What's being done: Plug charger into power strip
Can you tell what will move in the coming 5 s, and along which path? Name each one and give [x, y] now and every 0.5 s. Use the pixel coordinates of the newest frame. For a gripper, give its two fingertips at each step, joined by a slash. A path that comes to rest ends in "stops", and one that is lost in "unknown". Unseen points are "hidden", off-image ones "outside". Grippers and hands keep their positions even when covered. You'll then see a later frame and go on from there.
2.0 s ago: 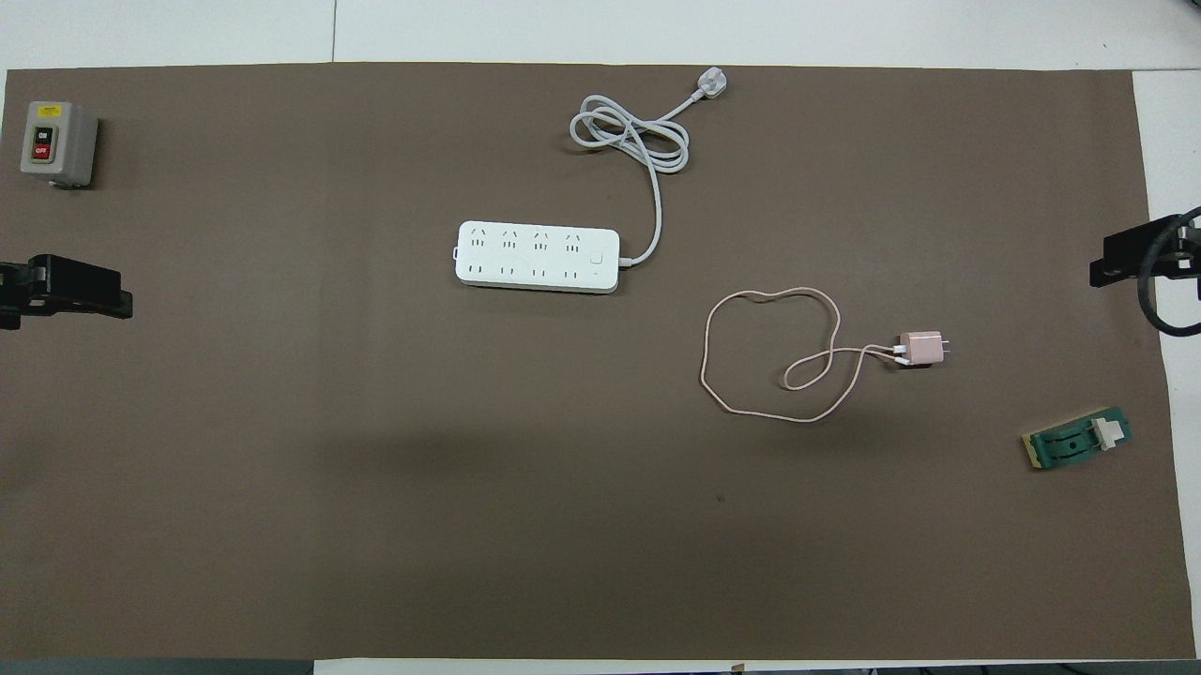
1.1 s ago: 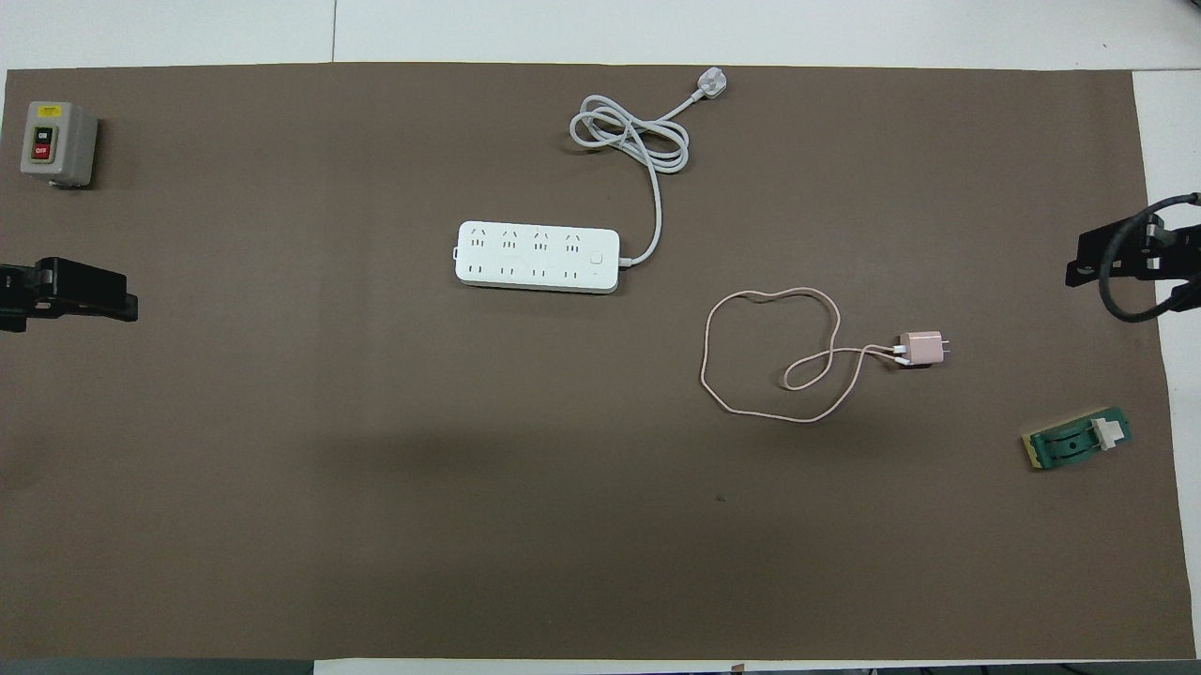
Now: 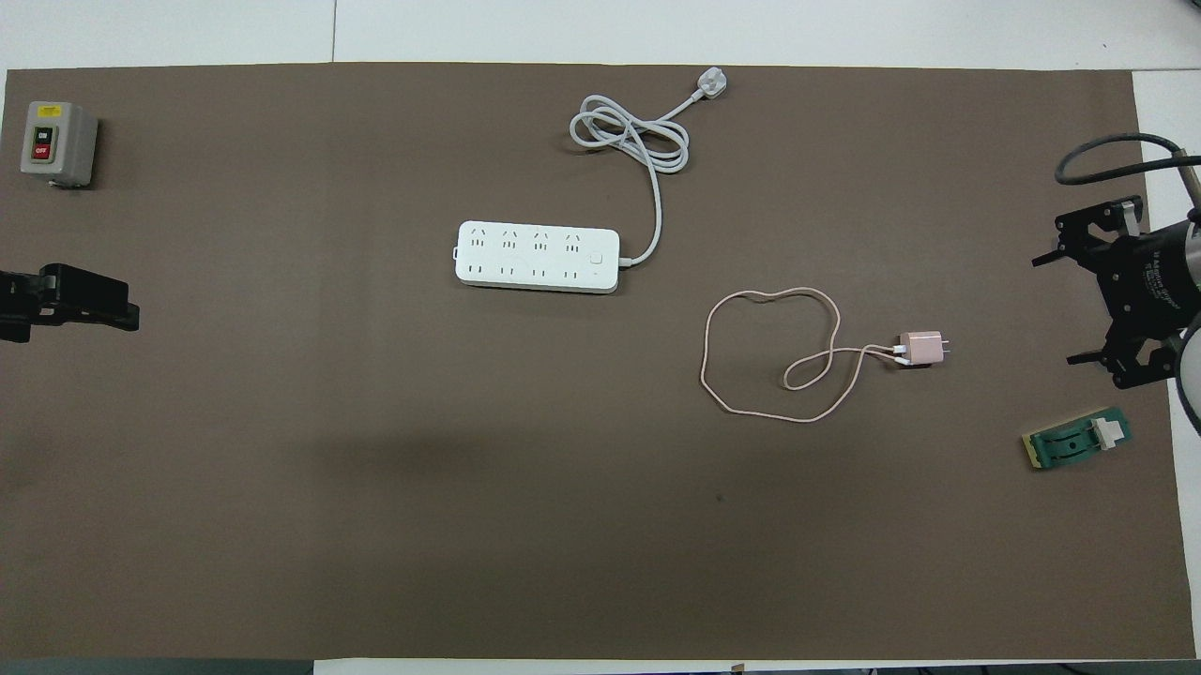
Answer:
robot's left gripper: [126, 318]/[23, 330] [132, 332]/[29, 344] [202, 326]/[108, 339] [248, 323]/[164, 339] [261, 300]/[193, 328] [231, 263]/[192, 308] [279, 212]/[273, 258] [328, 154]/[347, 204] [383, 196]/[412, 239] [432, 260]/[460, 292] [454, 313]/[478, 334]
robot's right gripper: [1076, 352]/[1043, 263] [1053, 345]/[1046, 254] [1035, 354]/[1030, 269] [1012, 371]/[1010, 294] [1006, 391]/[1004, 319] [962, 403]/[956, 335] [951, 377]/[945, 310] [941, 379]/[936, 313] [931, 385]/[925, 320] stops

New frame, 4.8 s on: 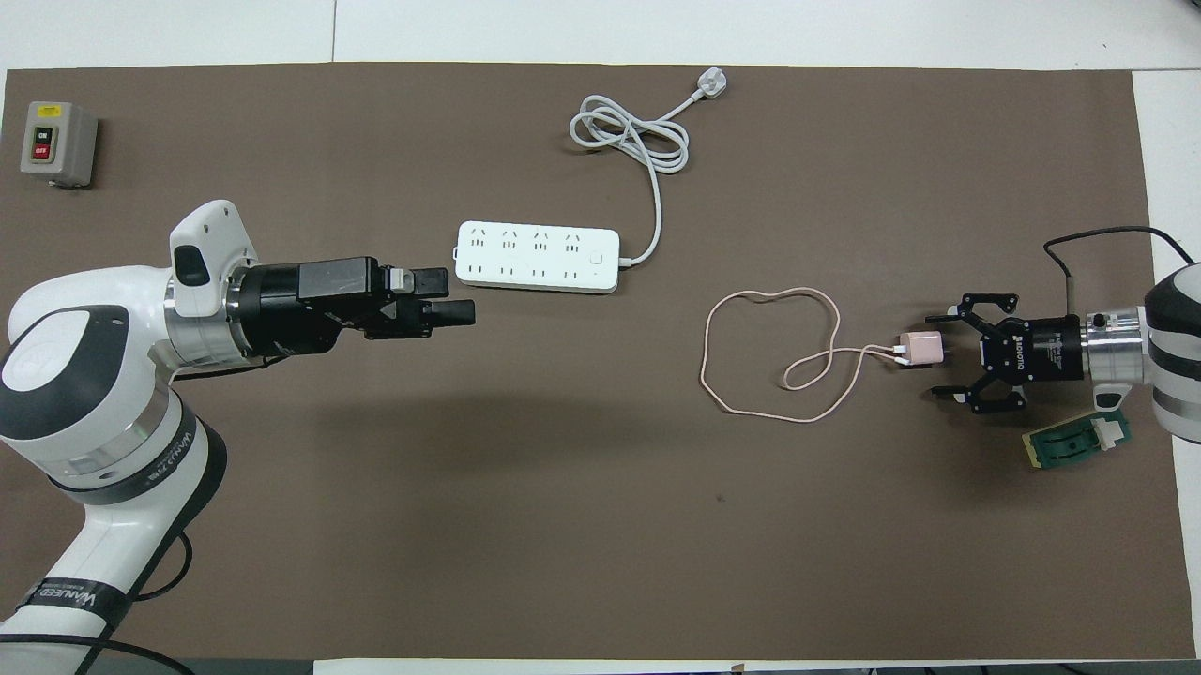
pink charger with cable: [921, 347] [921, 347] [921, 347] [921, 349] [921, 356] [924, 349] [927, 341] [916, 323] [899, 303] [767, 255] [696, 269]
robot's left gripper: [451, 298]/[474, 323] [469, 325]/[491, 342] [490, 339]/[509, 353] [491, 350]/[509, 360] [495, 350]/[513, 359] [509, 347]/[525, 356] [547, 339]/[560, 351] [574, 343]/[585, 358] [581, 322]/[590, 338] [584, 309]/[593, 326] [578, 305]/[587, 322]
robot's right gripper: [932, 386]/[926, 322] [930, 386]/[925, 323] [928, 386]/[922, 326] [926, 383]/[921, 330] [923, 379]/[919, 335] [922, 372]/[919, 337] [927, 357]/[925, 325] [925, 341]/[923, 307] [872, 302]/[871, 265] [767, 279]/[770, 241] [691, 288]/[695, 249]

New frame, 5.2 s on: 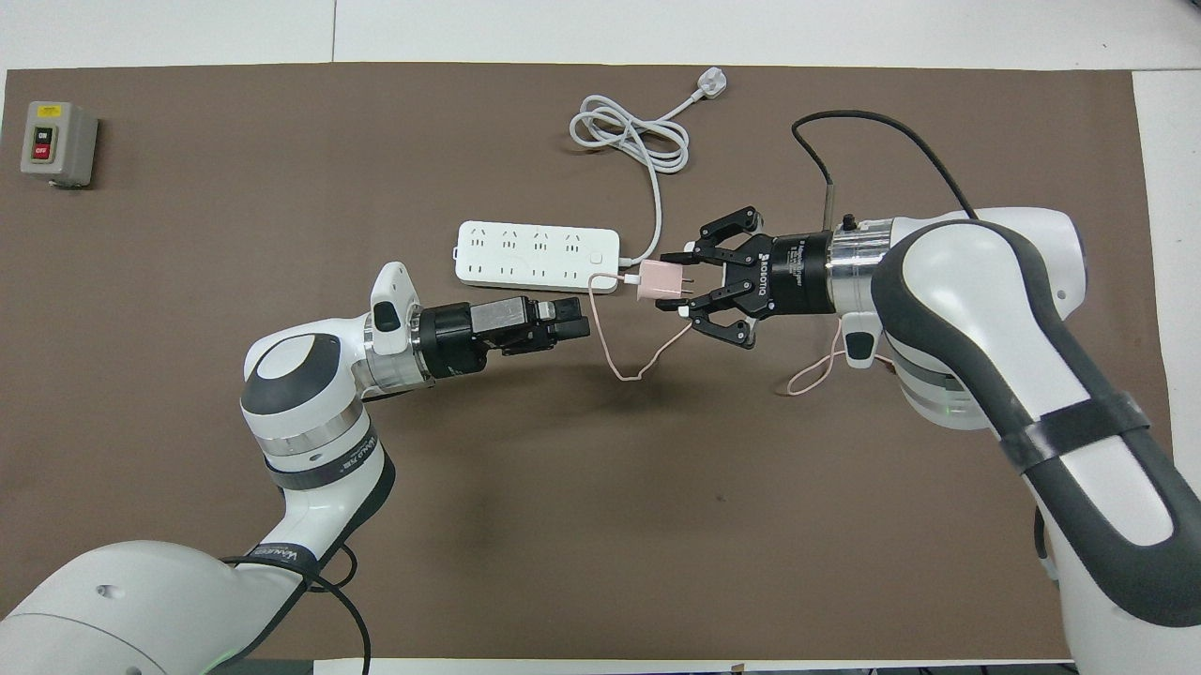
pink charger with cable: [661, 279] [616, 307] [591, 324] stops
robot's left gripper: [578, 305]/[587, 322] [578, 307]/[586, 320] [573, 305]/[581, 317] [569, 303]/[577, 314] [569, 306]/[578, 316] [574, 310]/[580, 318] [567, 304]/[571, 311] [565, 305]/[569, 312] [559, 311]/[563, 317] stops
robot's right gripper: [659, 302]/[663, 263] [612, 328]/[619, 290] [588, 345]/[595, 306] stops

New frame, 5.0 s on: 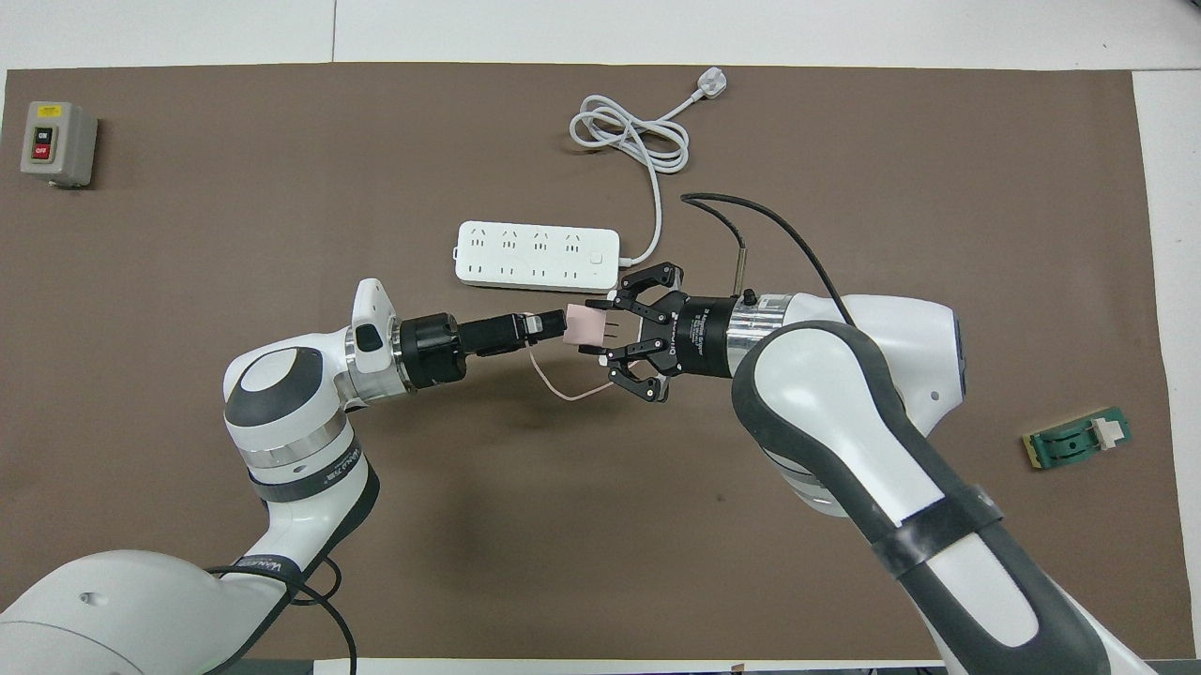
pink charger with cable: [585, 326] [585, 325] [585, 324] [585, 324] [585, 324] [585, 324] [585, 324] [585, 324] [585, 324] [576, 318] [556, 301]
robot's left gripper: [563, 316]/[566, 321] [568, 318]/[571, 322] [570, 319]/[572, 323] [582, 327]/[583, 330] [583, 326]/[584, 329] [587, 326]/[587, 328] [587, 326]/[587, 328] [587, 326]/[587, 328] [587, 326]/[587, 327] [584, 324]/[584, 325] [562, 304]/[562, 306]
robot's right gripper: [585, 346]/[590, 306] [585, 345]/[591, 306] [585, 346]/[591, 306] [586, 346]/[591, 306] [586, 346]/[591, 307] [586, 346]/[591, 307] [586, 346]/[591, 306] [586, 346]/[591, 306] [594, 363]/[605, 285] [627, 352]/[636, 274] [734, 339]/[724, 264]

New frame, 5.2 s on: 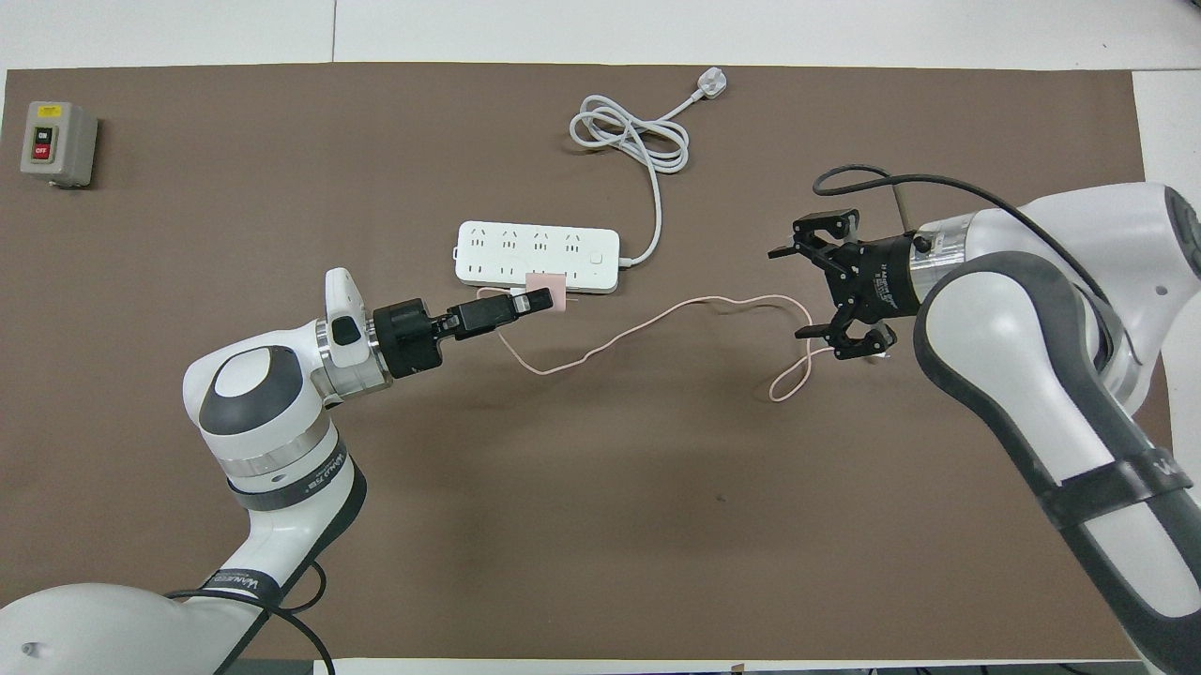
pink charger with cable: [546, 292] [520, 285] [472, 281] [398, 287] [304, 323] [211, 365] [156, 398] [147, 369] [139, 345] [114, 333] [123, 303]
robot's left gripper: [547, 292]/[545, 294] [508, 278]/[501, 281] [476, 281]/[466, 282] [404, 285]/[389, 284] [317, 320]/[298, 315] [212, 371]/[184, 372] [164, 396]/[129, 402] [166, 360]/[132, 368] [159, 335]/[125, 345] [118, 318]/[90, 340] [110, 305]/[90, 335]
robot's right gripper: [798, 328]/[774, 256] [875, 316]/[829, 257] [979, 306]/[903, 274] [1025, 322]/[942, 312] [1034, 341]/[949, 331] [1071, 333]/[981, 323] [1076, 313]/[985, 304] [1102, 296]/[1008, 287] [1166, 291]/[1072, 283] [1177, 292]/[1083, 283] [1178, 293]/[1084, 283]

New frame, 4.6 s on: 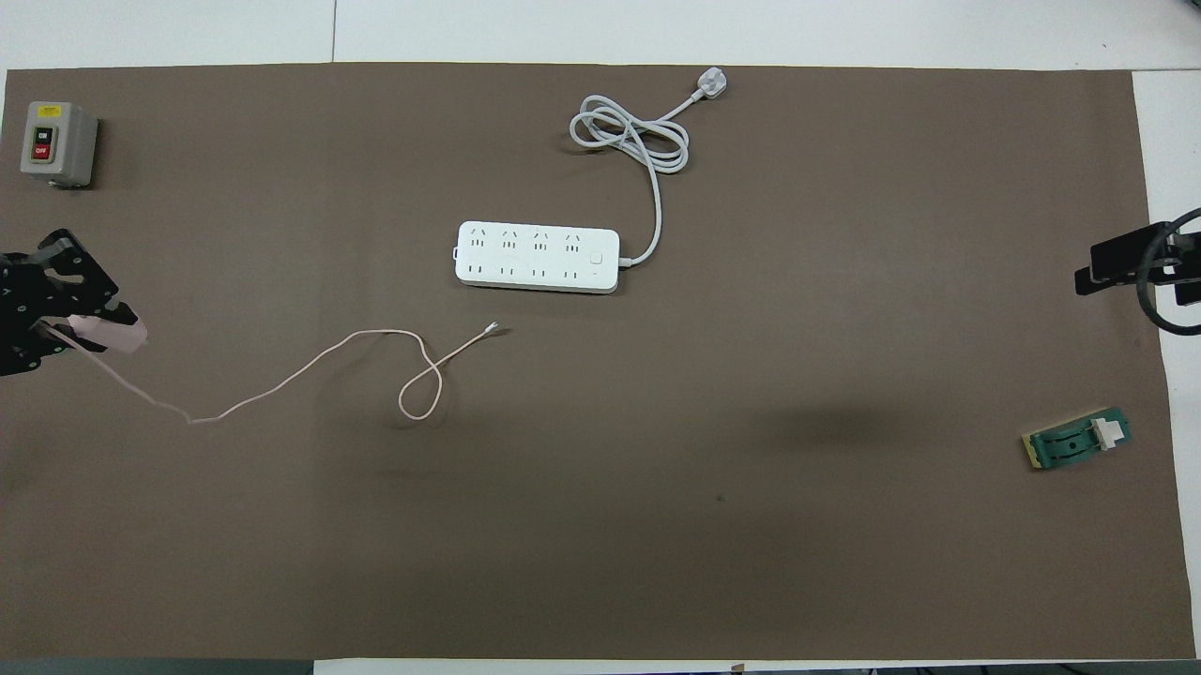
pink charger with cable: [111, 332] [125, 299] [217, 268] [323, 253] hidden hidden hidden hidden hidden hidden hidden
robot's left gripper: [122, 315]/[96, 339] [110, 301]/[92, 331] [216, 242]/[212, 274] [363, 249]/[363, 276] [438, 274]/[437, 299] [458, 259]/[456, 282] [471, 253]/[469, 275] stops

